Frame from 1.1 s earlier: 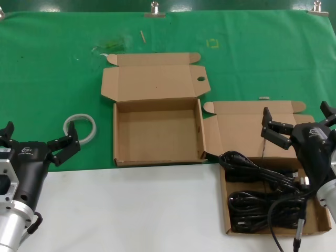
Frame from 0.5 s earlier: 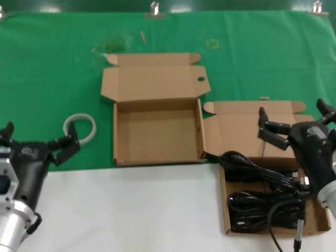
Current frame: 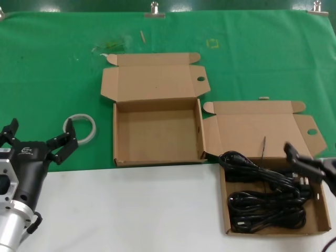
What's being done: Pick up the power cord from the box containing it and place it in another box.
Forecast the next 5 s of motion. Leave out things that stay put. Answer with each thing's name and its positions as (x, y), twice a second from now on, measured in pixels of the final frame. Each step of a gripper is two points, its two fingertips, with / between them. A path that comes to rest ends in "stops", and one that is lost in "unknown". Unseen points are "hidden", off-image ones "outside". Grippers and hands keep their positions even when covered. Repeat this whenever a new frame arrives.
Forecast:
bundled black power cord: (262, 173) (262, 173) (262, 173) (262, 173) (268, 169) (269, 169) (269, 169) (271, 168) (272, 167) (261, 149) (215, 124)
robot's left gripper: (19, 115)/(72, 118) (29, 112)/(66, 114) (39, 110)/(57, 111) (46, 110)/(51, 110) stops
robot's right gripper: (283, 144)/(334, 140) (260, 187)/(307, 165) (258, 187)/(299, 164) (259, 181)/(292, 164) (264, 176)/(281, 166) (270, 160)/(278, 155) (268, 169)/(272, 166) (267, 174)/(274, 167) (271, 174)/(276, 170) (271, 164)/(275, 160) (217, 126)/(221, 121)

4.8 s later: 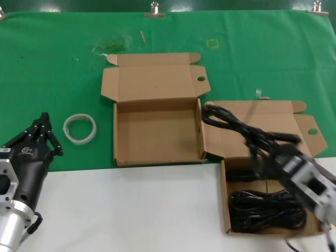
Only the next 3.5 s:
bundled black power cord: (244, 130) (173, 115) (166, 128) (162, 137) stops
robot's left gripper: (47, 110)/(50, 110) (47, 110)/(50, 110) (47, 110)/(50, 110) (47, 110)/(50, 110) (46, 110)/(51, 110) (40, 110)/(56, 111) (28, 112)/(66, 114) (20, 115)/(72, 117)
robot's right gripper: (247, 140)/(251, 135) (178, 122)/(181, 118) (164, 131)/(168, 125) (185, 96)/(202, 79) (193, 91)/(226, 64) (204, 97)/(252, 67) (220, 100)/(273, 75) (238, 103)/(293, 85)

